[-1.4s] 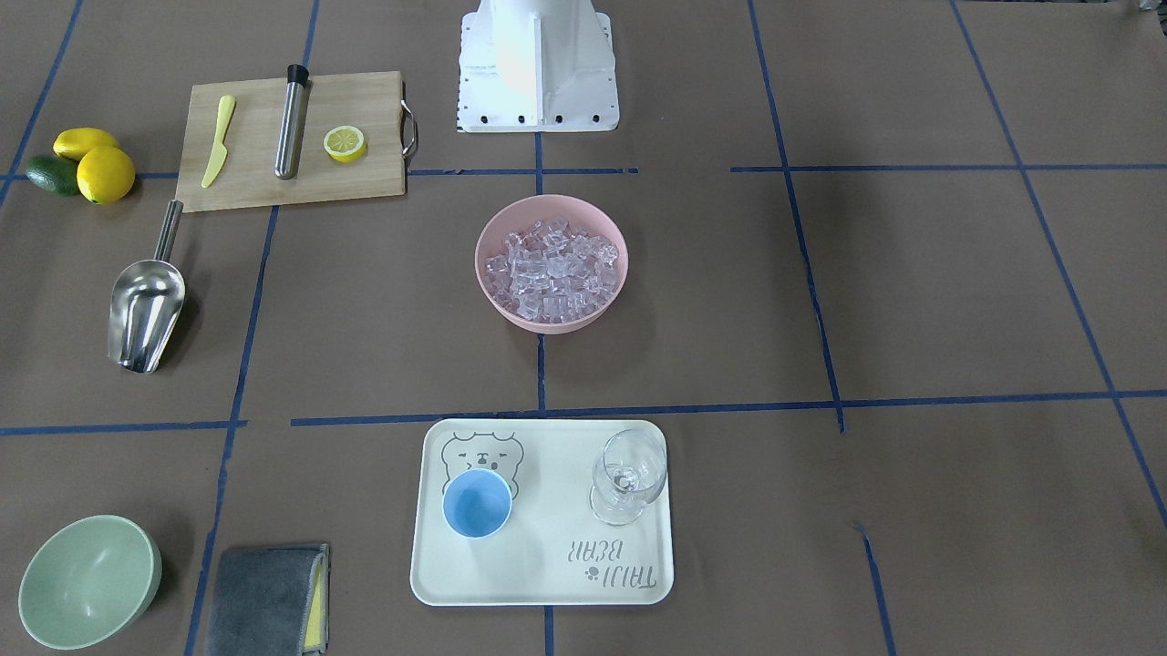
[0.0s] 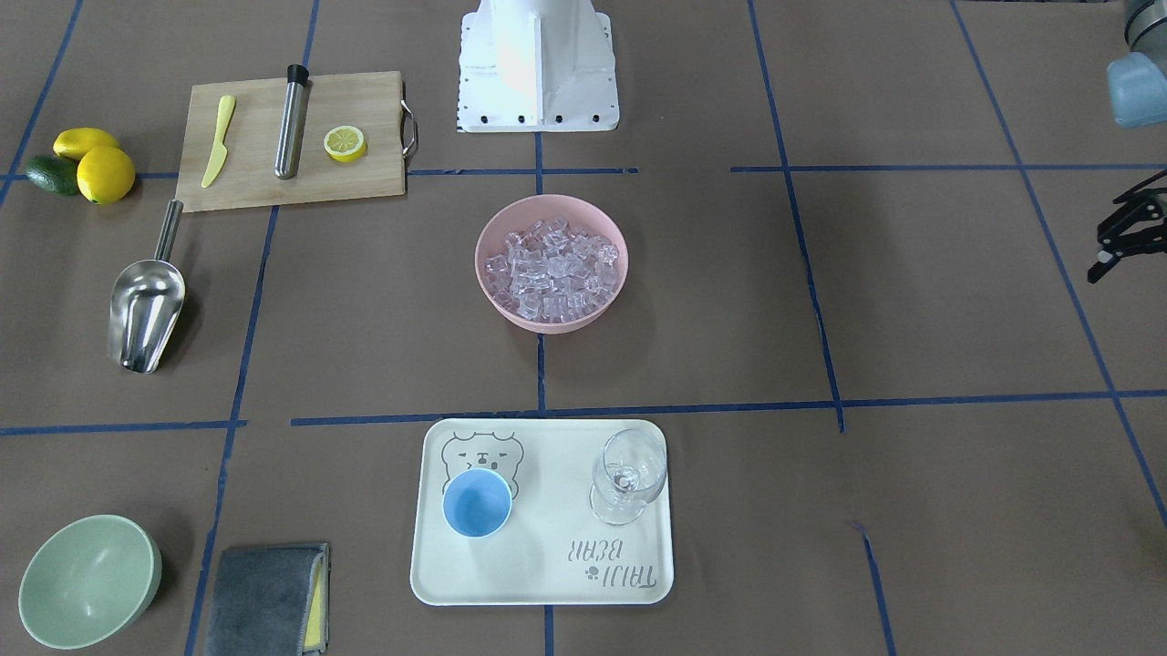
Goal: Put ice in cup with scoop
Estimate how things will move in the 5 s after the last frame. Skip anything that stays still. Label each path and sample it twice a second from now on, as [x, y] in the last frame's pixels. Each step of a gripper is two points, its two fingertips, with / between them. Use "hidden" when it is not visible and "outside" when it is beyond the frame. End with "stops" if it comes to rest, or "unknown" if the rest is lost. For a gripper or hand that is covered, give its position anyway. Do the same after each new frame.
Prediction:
metal scoop: [149, 302] [149, 302] [149, 302] [149, 302] [149, 302] [149, 302] [149, 302] [149, 302] [149, 302] [149, 302] [109, 304]
robot's left gripper: outside/[1100, 279] [992, 347]/[929, 297] [911, 353]/[862, 293] [818, 335]/[789, 274] [751, 317]/[732, 256] [744, 315]/[726, 254] stops
robot's right gripper: outside outside [76, 256]/[7, 267] [174, 252]/[106, 256] [181, 229]/[119, 231] [194, 237]/[133, 236] [198, 245]/[157, 243] [193, 243]/[166, 242] [192, 243]/[165, 241] [182, 244]/[169, 243] [163, 243]/[149, 243]

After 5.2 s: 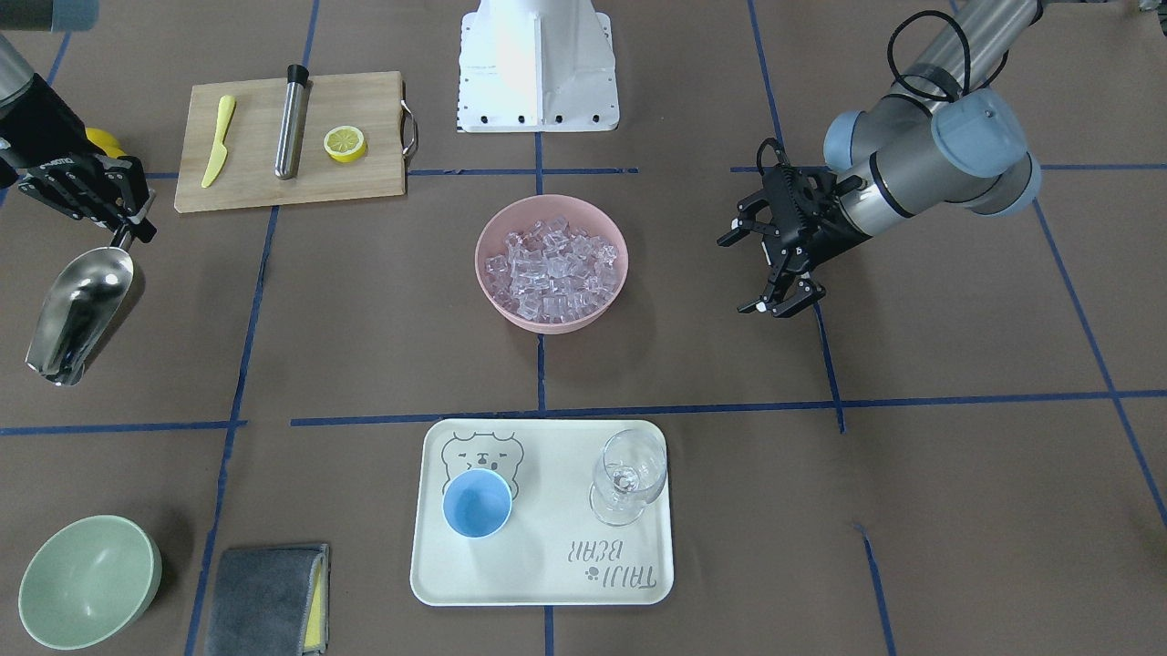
metal scoop: [88, 304] [118, 299] [148, 294] [178, 291] [203, 294] [228, 297] [261, 290] [304, 271] [346, 251] [380, 246] [410, 238]
robot's left gripper: [740, 310]/[722, 249] [740, 309]/[721, 248] [740, 310]/[721, 248] [740, 311]/[721, 250] [735, 308]/[716, 247] [690, 288]/[678, 228] [663, 281]/[654, 222] [638, 286]/[629, 231] stops
robot's right gripper: [153, 238]/[138, 239] [151, 254]/[134, 259] [143, 265]/[124, 274] [151, 245]/[135, 256] [154, 245]/[139, 257] [168, 264]/[154, 277] [208, 241]/[194, 254] [237, 218]/[224, 231] [267, 212]/[256, 224] [300, 207]/[290, 220] [327, 200]/[319, 212]

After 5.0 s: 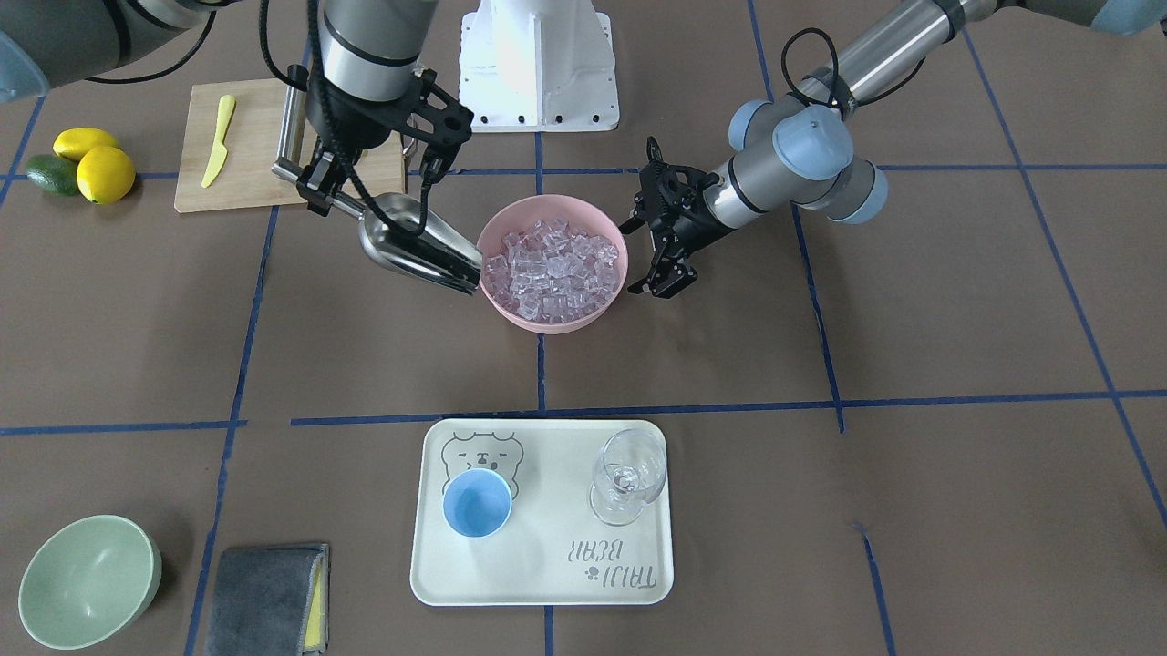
metal scoop: [408, 239] [424, 231] [440, 224] [452, 219] [453, 219] [460, 223] [467, 228] [474, 237] [482, 246] [489, 254] [489, 256]
robot's right gripper: [325, 201]/[317, 214] [358, 190]/[353, 202] [376, 189]/[374, 203] [387, 189]/[387, 203] [386, 192]/[386, 206] [395, 204]/[396, 218] [404, 207]/[405, 221] [413, 221]/[414, 234] [418, 235]/[419, 248] [421, 251]/[422, 263] [413, 259]/[414, 271]

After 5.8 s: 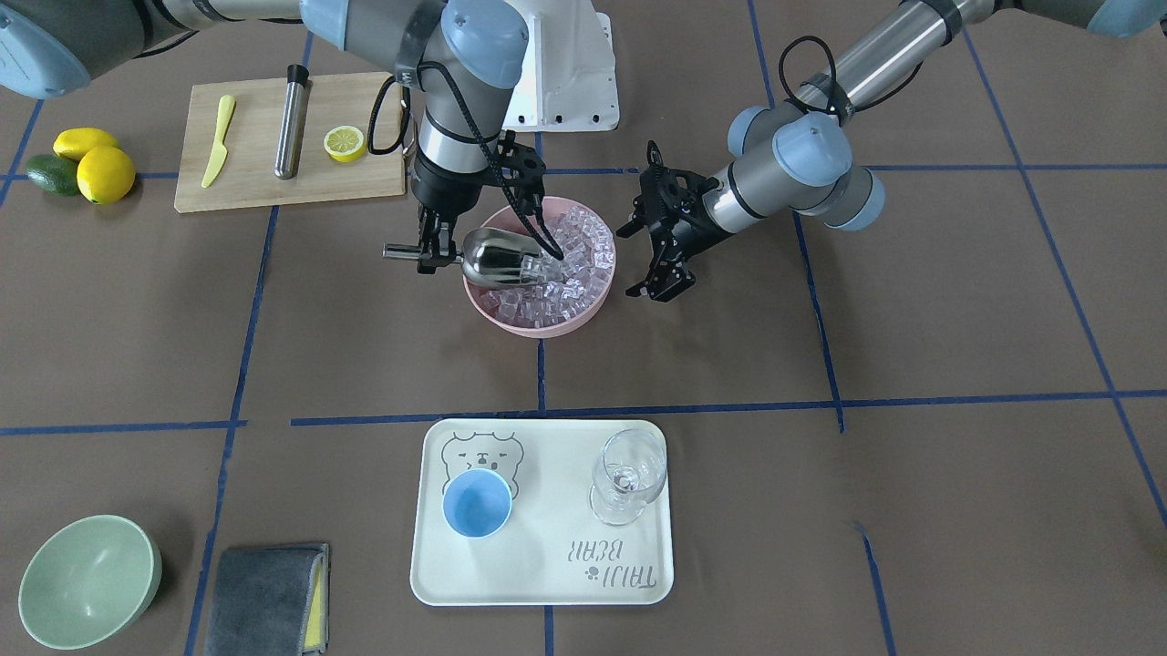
metal scoop: [490, 259] [491, 259] [492, 259] [493, 257] [494, 256] [496, 254] [473, 258] [443, 265] [406, 291] [395, 321] [400, 355]
portion of clear ice cubes: [543, 266] [543, 264] [543, 261] [541, 258] [539, 254] [537, 251] [502, 259] [456, 271] [419, 306] [410, 338] [413, 375]
robot's left gripper: [630, 294]/[621, 240] [630, 295]/[622, 241] [631, 296]/[622, 242] [633, 297]/[624, 243] [634, 298]/[625, 244] [635, 299]/[626, 245] [642, 304]/[631, 250] [717, 340]/[694, 283] [903, 396]/[851, 340] [1063, 414]/[984, 367] outside/[1092, 363]
robot's right gripper: [427, 259]/[428, 271] [411, 259]/[412, 271] [417, 265]/[417, 277] [426, 265]/[426, 277] [421, 267]/[422, 279] [421, 265]/[421, 278] [407, 264]/[407, 279] [375, 272]/[372, 288] [330, 279]/[322, 296] [326, 293]/[314, 308] [341, 296]/[327, 309]

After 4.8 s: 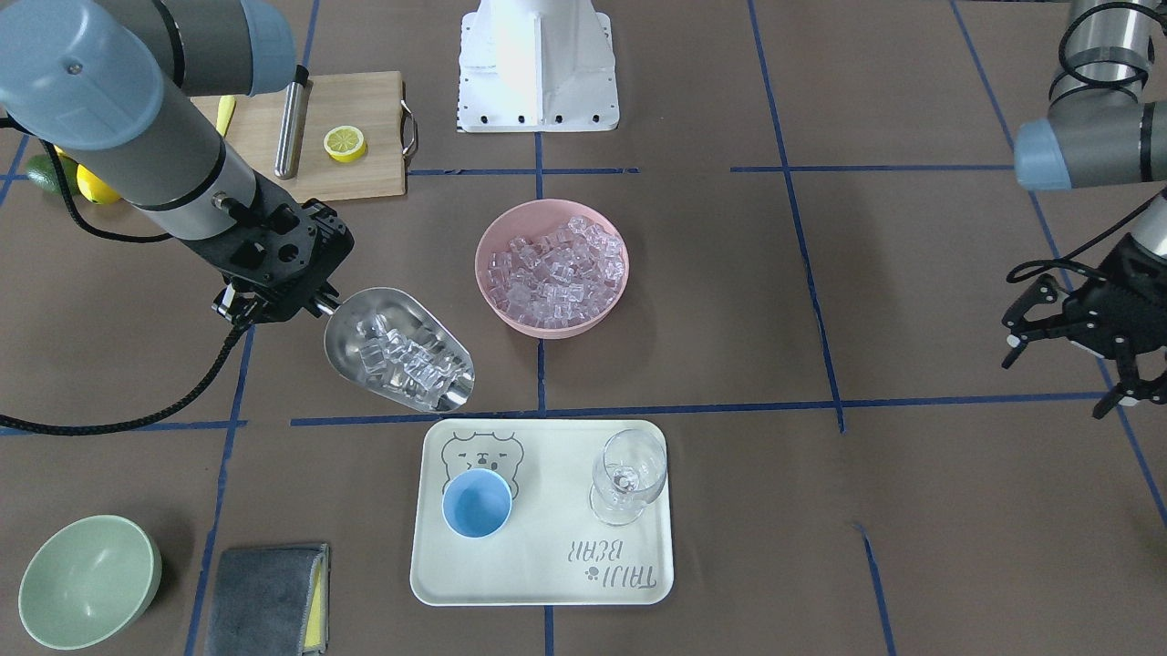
metal scoop: [388, 341] [405, 368] [412, 388] [419, 408] [424, 414] [429, 415] [424, 410] [416, 404] [407, 397] [336, 380] [240, 361]
portion of clear ice cubes: [405, 359] [417, 389] [425, 410] [432, 431] [441, 444] [450, 455] [460, 469] [470, 484] [480, 499] stops
robot's left gripper: [1153, 408]/[1062, 367] outside/[1113, 361] stops
robot's right gripper: [339, 294]/[325, 307] [342, 317]/[328, 329] [367, 339]/[352, 349] [377, 332]/[363, 342] [387, 333]/[371, 343] [379, 323]/[362, 333] [365, 317]/[348, 328] [351, 313]/[335, 323] [340, 302]/[324, 312] [321, 294]/[305, 305] [198, 273]/[179, 284]

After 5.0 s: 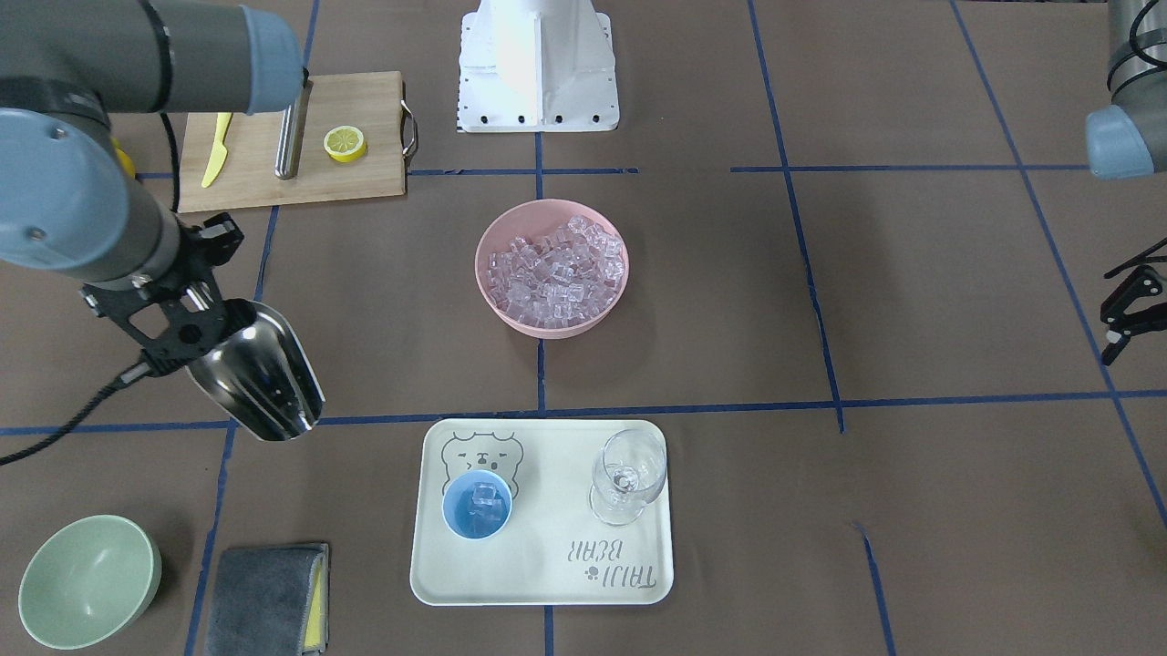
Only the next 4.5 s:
metal scoop: [248, 361] [135, 365] [31, 367] [57, 348] [82, 329] [110, 316] [139, 304] [157, 297] stops
robot's left gripper: outside/[1109, 362] outside/[1108, 361] outside/[1112, 357] outside/[1118, 330] outside/[1139, 314] outside/[1132, 303] outside/[1129, 303] outside/[1128, 303] outside/[1127, 304] outside/[1148, 297]
robot's right gripper: [208, 274]/[190, 285] [70, 296]/[48, 305] [33, 279]/[10, 285] [61, 255]/[42, 257] [120, 258]/[104, 259] [173, 246]/[159, 245] [185, 240]/[171, 240] [192, 237]/[173, 236] [204, 231]/[142, 231] [121, 236]/[53, 239]

